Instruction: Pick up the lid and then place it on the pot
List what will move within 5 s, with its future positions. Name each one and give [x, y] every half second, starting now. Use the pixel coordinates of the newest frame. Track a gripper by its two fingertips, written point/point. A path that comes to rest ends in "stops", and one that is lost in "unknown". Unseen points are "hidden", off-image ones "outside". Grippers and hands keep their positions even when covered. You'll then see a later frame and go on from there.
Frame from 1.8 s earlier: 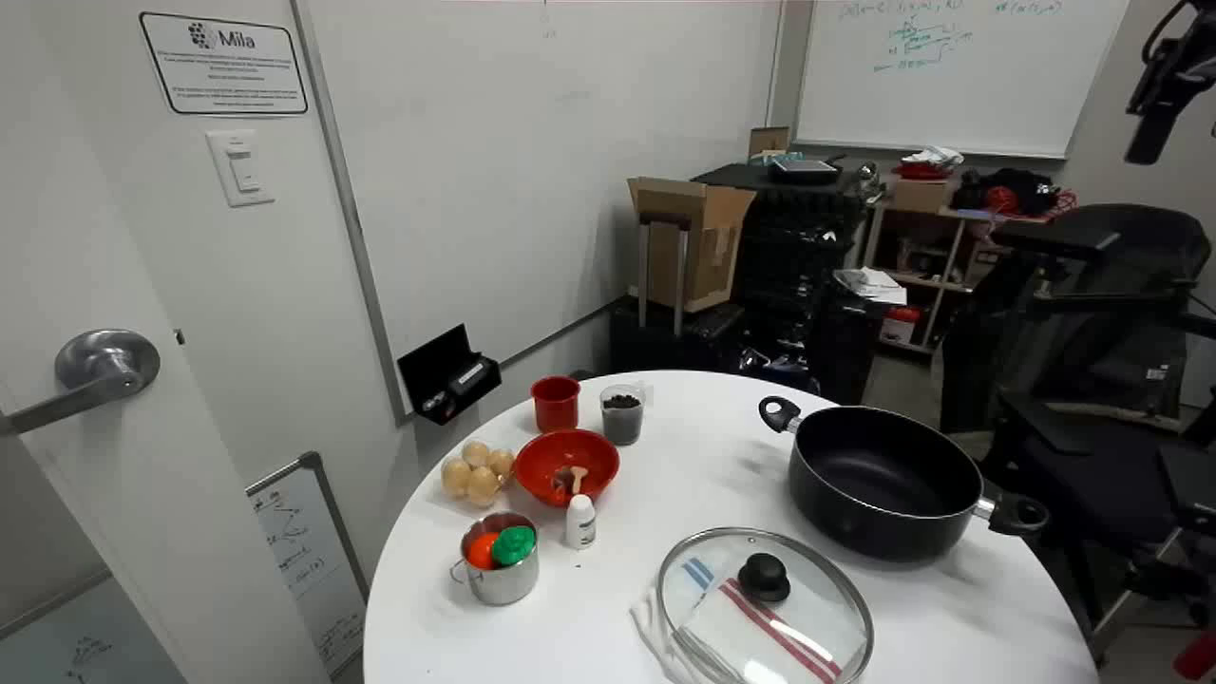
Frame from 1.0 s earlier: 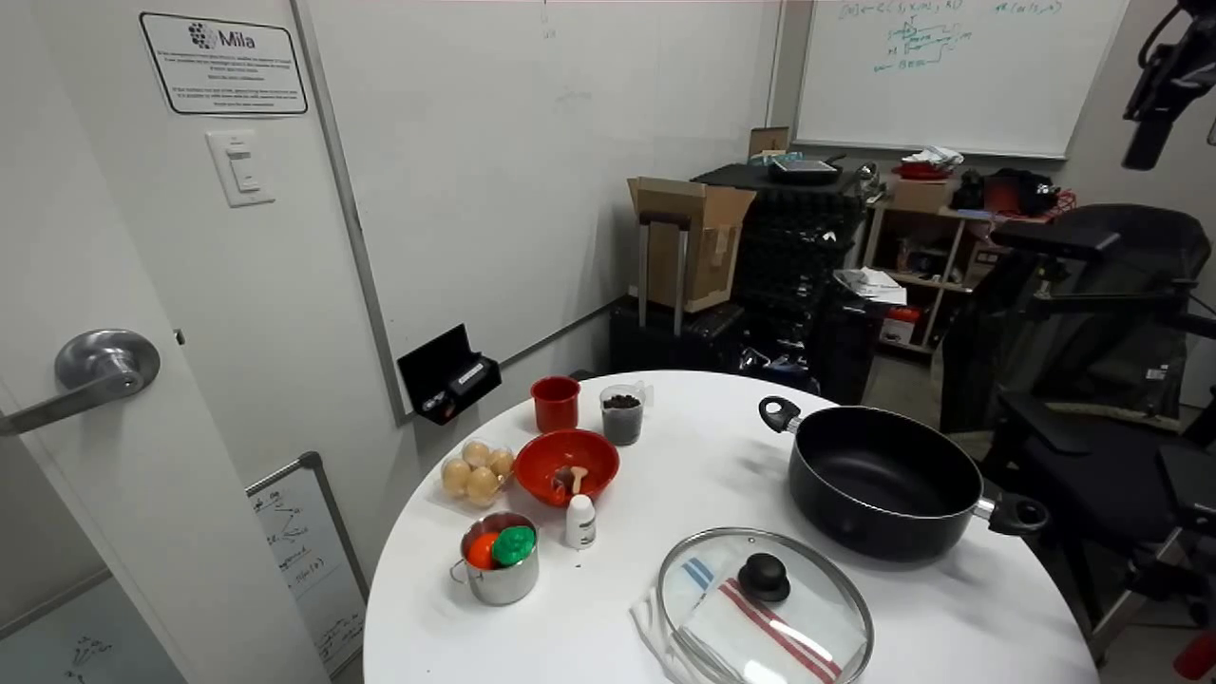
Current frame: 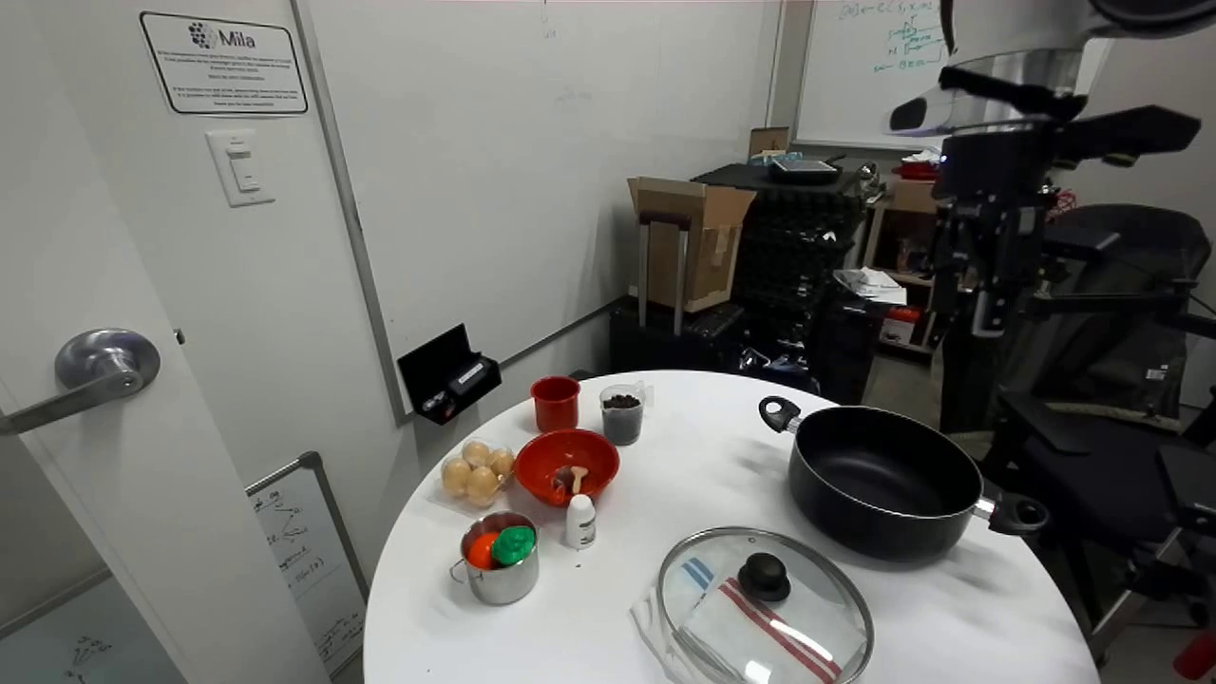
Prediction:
glass lid with black knob: [766, 606] [766, 606] [766, 606] [766, 606] [766, 606] [766, 606] [763, 604] [755, 599] [752, 583] [749, 535] [757, 489]
gripper: [942, 310]/[984, 333] [871, 390]/[910, 429] [819, 430]/[853, 474] [773, 470]/[804, 516] [757, 514]/[787, 563] [750, 542]/[779, 593] [744, 552]/[766, 593] [738, 557]/[753, 584] [733, 542]/[748, 569] [731, 489]/[748, 516] [740, 443]/[750, 467]

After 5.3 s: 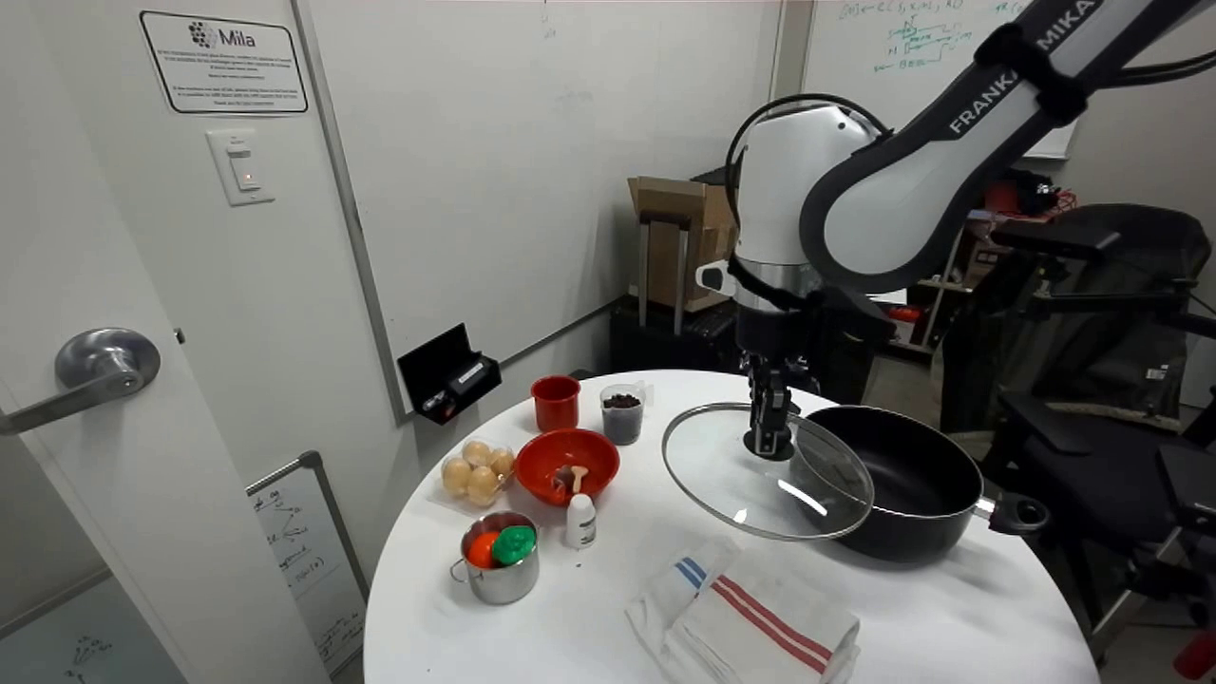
glass lid with black knob: [768, 469] [796, 453] [827, 448] [854, 452] [872, 443] [882, 448] [889, 452] stops
gripper: [756, 428]/[762, 451] [791, 415]/[786, 432] [825, 413]/[813, 425] [857, 418]/[840, 428] [876, 412]/[853, 419] [886, 417]/[861, 423] [902, 423]/[873, 428] [900, 426]/[871, 431] [896, 428]/[868, 433] [896, 427]/[858, 434] [898, 415]/[845, 424]

